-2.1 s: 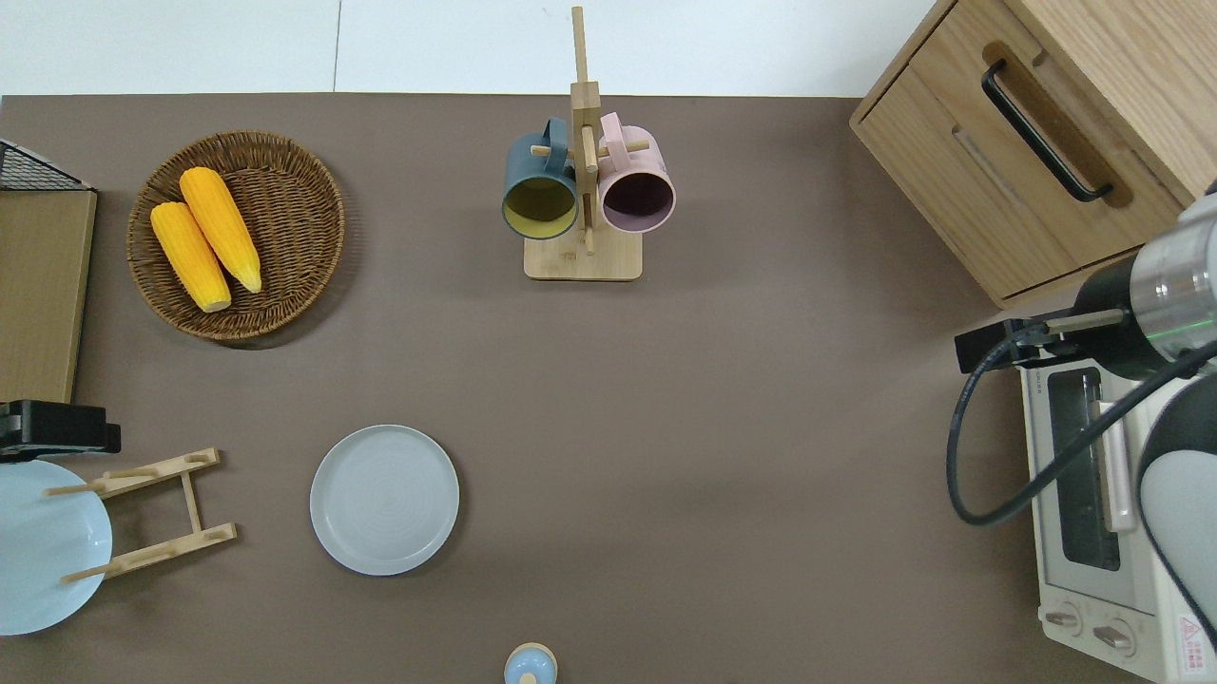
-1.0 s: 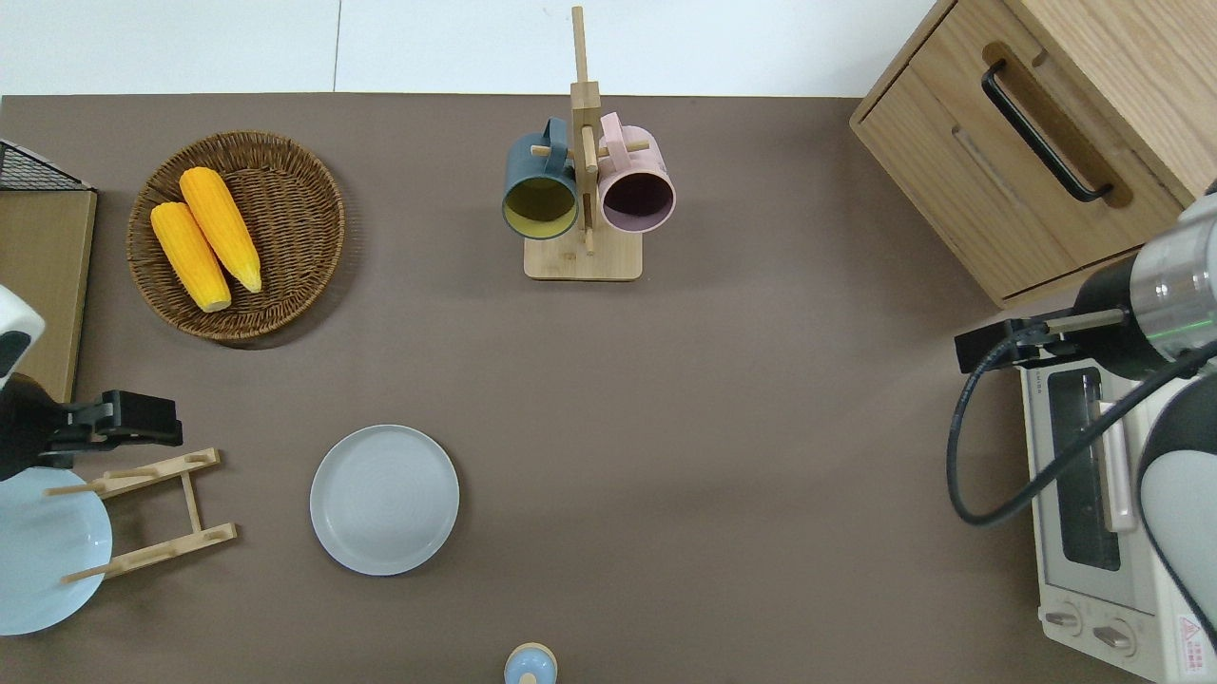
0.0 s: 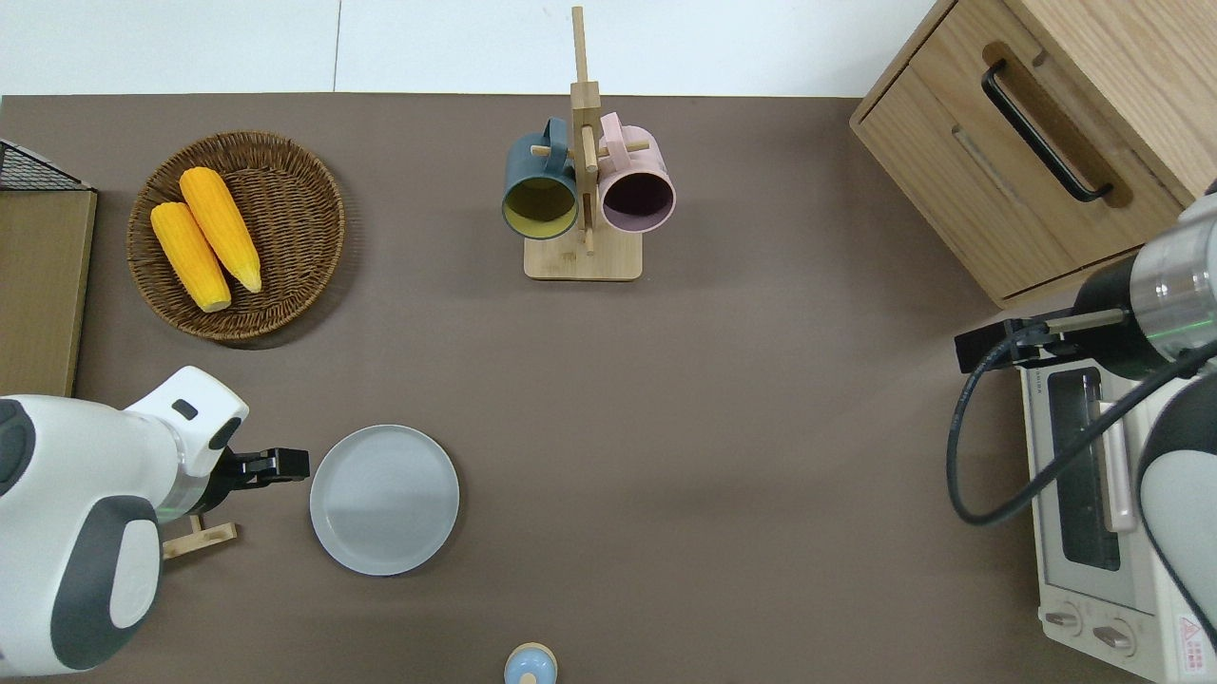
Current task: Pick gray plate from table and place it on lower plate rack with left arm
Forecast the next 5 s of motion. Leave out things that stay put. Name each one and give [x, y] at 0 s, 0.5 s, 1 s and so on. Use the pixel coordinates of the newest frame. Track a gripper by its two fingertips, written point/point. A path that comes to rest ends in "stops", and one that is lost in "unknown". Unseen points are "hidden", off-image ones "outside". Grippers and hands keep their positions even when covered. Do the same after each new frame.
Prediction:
gray plate: [384, 500] [384, 500] [384, 500] [384, 500] [384, 499] [382, 489] [368, 473] [346, 453] [280, 468] [184, 490] [122, 488]
robot's left gripper: [300, 473]/[222, 487] [319, 492]/[246, 505] [347, 502]/[278, 516] [335, 505]/[308, 512] [324, 507]/[319, 508] [321, 504]/[319, 505] [308, 487]/[307, 488] [271, 473]/[269, 474] [208, 483]/[207, 483] [92, 506]/[90, 507] [23, 500]/[20, 500]

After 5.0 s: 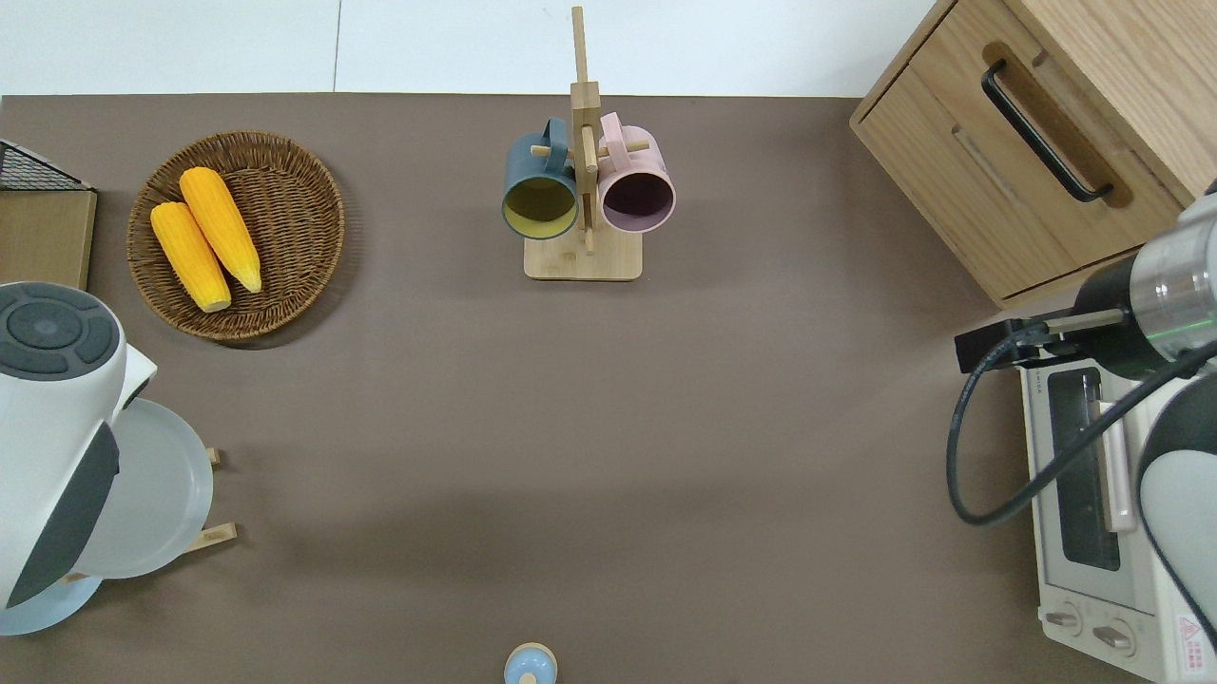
gray plate: [122, 488] [108, 498] [106, 519] [112, 533] [120, 538] [120, 540] [118, 540] [119, 537] [121, 533] hidden hidden
robot's left gripper: [23, 500]/[20, 500] [14, 499]/[12, 499] [10, 521]/[7, 521] [27, 532]/[25, 532] [45, 537]/[43, 537] [39, 537]/[37, 537] [37, 531]/[34, 531] [85, 520]/[26, 526] [103, 509]/[35, 516] [127, 484]/[52, 495] [124, 486]/[41, 498]

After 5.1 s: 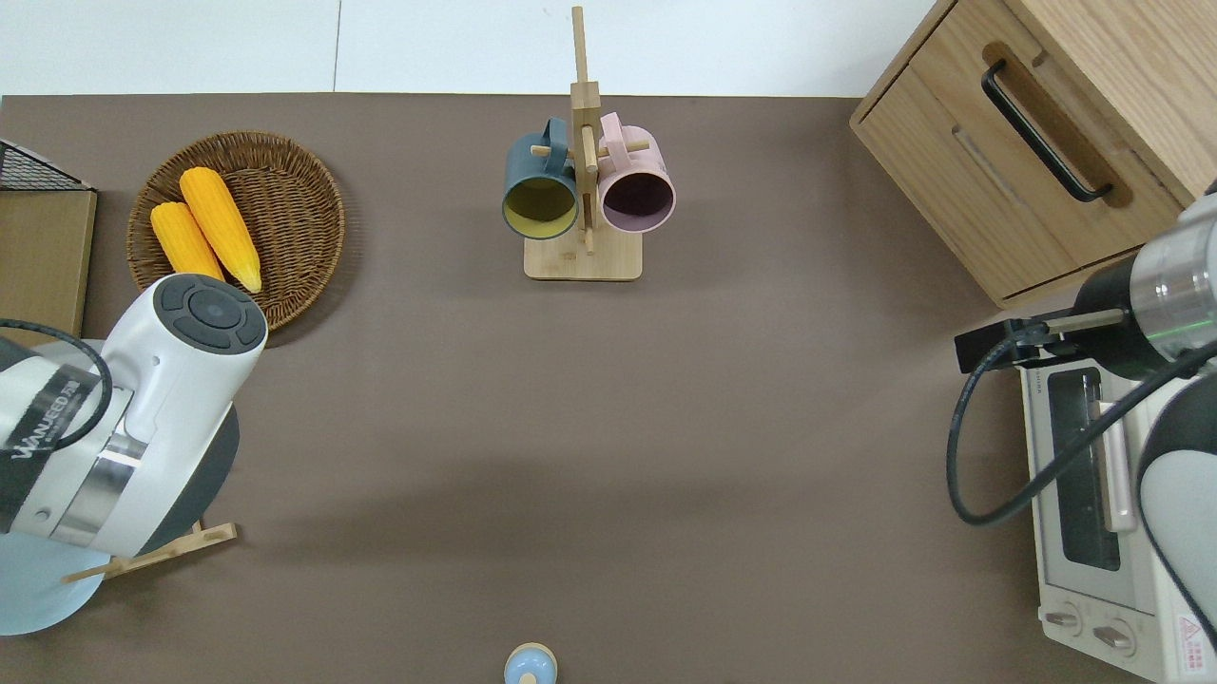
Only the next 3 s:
robot's left gripper: [124, 489]/[38, 502] [114, 494]/[25, 508] [166, 471]/[71, 500] [220, 442]/[115, 482] [238, 416]/[131, 448] [161, 411]/[52, 438] [163, 413]/[52, 438]

